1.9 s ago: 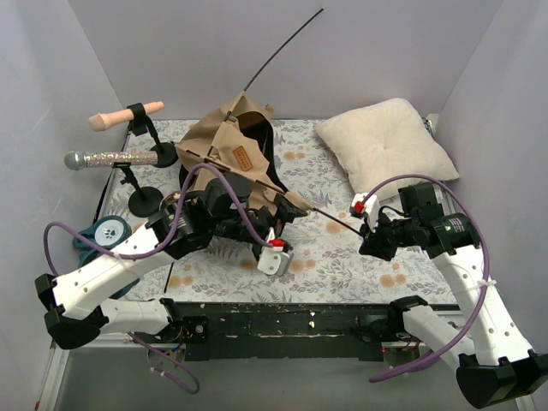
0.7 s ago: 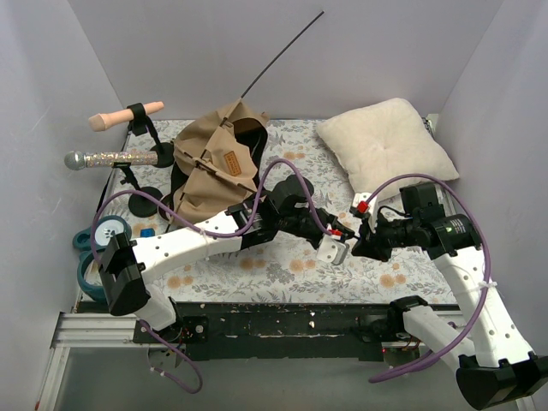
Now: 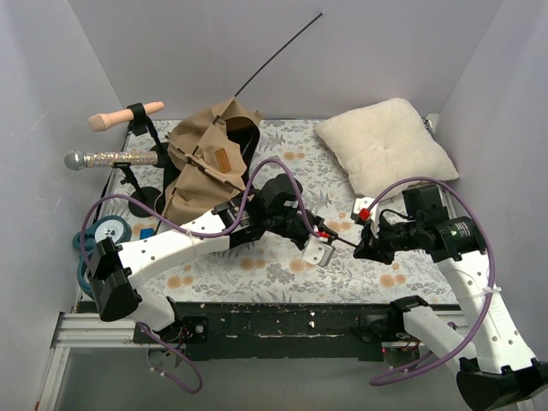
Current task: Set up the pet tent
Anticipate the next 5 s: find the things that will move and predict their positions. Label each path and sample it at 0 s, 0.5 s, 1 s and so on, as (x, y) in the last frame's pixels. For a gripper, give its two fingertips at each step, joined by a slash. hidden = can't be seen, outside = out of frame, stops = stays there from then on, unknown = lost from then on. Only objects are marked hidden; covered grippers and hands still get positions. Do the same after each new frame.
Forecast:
tan fabric pet tent: (211, 161) (211, 162) (210, 163) (210, 163) (204, 160) (200, 158) stops
black tent pole: (255, 198) (255, 198) (255, 199) (255, 200) (252, 196) (252, 189) (253, 183) stops
black tent pole: (214, 122) (214, 122) (214, 122) (213, 122) (206, 118) (199, 113) stops
robot's left gripper: (337, 238)/(336, 239) (349, 237)/(342, 253) (356, 247)/(353, 254) (357, 249)/(356, 251) (350, 238)/(349, 240) (345, 210)/(345, 212) (344, 186)/(344, 188) (342, 182)/(342, 184) stops
robot's right gripper: (353, 253)/(353, 253) (352, 254)/(352, 254) (351, 254)/(351, 254) (351, 254)/(351, 254) (352, 239)/(362, 219) (352, 223)/(366, 207) (332, 232)/(345, 213) (282, 220)/(290, 199) (253, 212)/(260, 193) (247, 203)/(254, 187) (244, 197)/(251, 183)

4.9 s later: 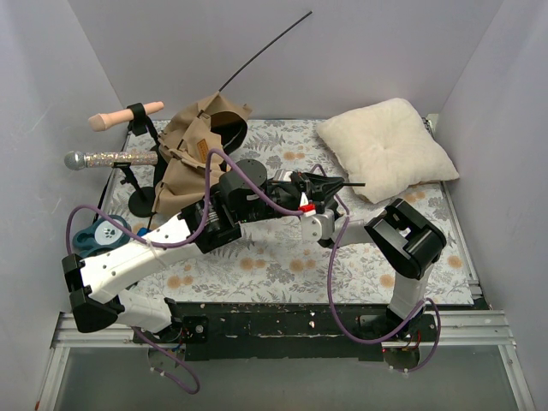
tan fabric pet tent: (199, 154) (198, 153) (198, 153) (194, 149) (190, 146) (210, 142) (231, 138) (245, 129) (249, 126) stops
black tent pole: (253, 181) (253, 179) (253, 179) (241, 179) (231, 179) (225, 179) (220, 176) (223, 167) stops
black tent pole: (200, 112) (199, 112) (199, 112) (183, 107) (169, 103) (182, 97) (200, 90) (223, 81) (228, 80) stops
robot's left gripper: (344, 181)/(344, 183) (343, 179)/(343, 181) (343, 179)/(344, 181) (341, 177)/(341, 179) (322, 181)/(322, 183) (314, 183)/(314, 185) (298, 200)/(298, 201) stops
robot's right gripper: (244, 198)/(251, 184) (244, 197)/(250, 184) (243, 196)/(248, 185) (250, 188)/(250, 188) (270, 196)/(270, 196) (285, 196)/(285, 196) (300, 195)/(300, 195) (308, 198)/(308, 198) (313, 200)/(313, 200) stops

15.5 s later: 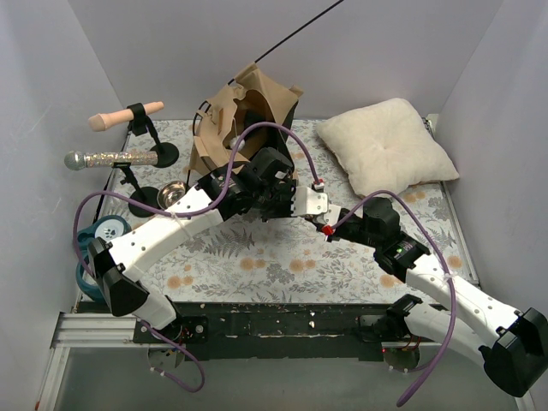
tan fabric pet tent: (246, 128) (246, 130) (246, 132) (245, 137) (246, 142) (247, 146) (249, 148) (251, 151) (252, 152) (253, 152) (260, 156)
black tent pole: (218, 172) (217, 174) (216, 175) (215, 177) (215, 179) (216, 182) (218, 184) (220, 185) (222, 186) (224, 187) (233, 188)
black tent pole: (230, 82) (230, 82) (230, 82) (230, 83) (231, 84) (234, 85) (237, 87) (241, 88) (241, 89) (242, 89) (250, 92)
robot's left gripper: (287, 207)/(287, 209) (285, 210)/(285, 211) (285, 209)/(285, 210) (282, 211)/(282, 213) (282, 211)/(281, 212) (279, 216)/(278, 217) (280, 218)/(279, 219) (282, 222)/(281, 223) (284, 223)/(284, 224) (288, 226)/(288, 227) (289, 227)/(289, 228)
robot's right gripper: (305, 217)/(305, 217) (304, 218)/(304, 218) (302, 219)/(302, 219) (298, 223)/(298, 223) (296, 228)/(296, 228) (291, 238)/(291, 238) (293, 241)/(293, 241) (297, 243)/(297, 243) (298, 246)/(299, 245) (301, 245)/(302, 237) (300, 242)/(301, 239)

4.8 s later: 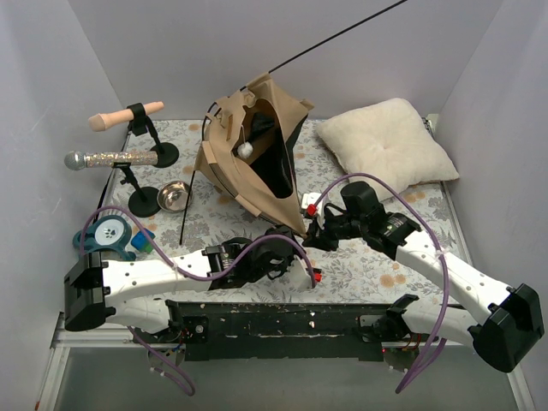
tan fabric pet tent: (254, 152) (270, 162) (286, 171) (295, 177) (292, 177) (285, 179) (288, 184) (297, 189) (298, 190) (296, 191) (305, 189)
black tent pole: (225, 187) (248, 188) (270, 189) (282, 186) (278, 182) (274, 173) (291, 160) (312, 151) (317, 144) (315, 144) (326, 141)
black tent pole: (243, 88) (264, 101) (285, 114) (298, 122) (297, 122) (275, 131) (270, 149) (282, 161) (286, 164) (284, 164) (292, 164)
robot's left gripper: (290, 227)/(289, 228) (292, 221)/(283, 243) (264, 181)/(280, 218) (232, 150)/(259, 159) (213, 161)/(240, 169) (204, 173)/(231, 178) (211, 186)/(234, 195) (231, 228)/(242, 235) (234, 272)/(238, 276) (240, 280)/(240, 281) (242, 277)/(241, 277)
robot's right gripper: (301, 243)/(302, 239) (304, 233)/(305, 230) (333, 244)/(344, 227) (333, 222)/(345, 201) (286, 212)/(297, 191) (286, 195)/(286, 195) (335, 189)/(335, 189) (348, 185)/(348, 185) (357, 177)/(357, 177) (352, 179)/(352, 179) (358, 175)/(383, 157)

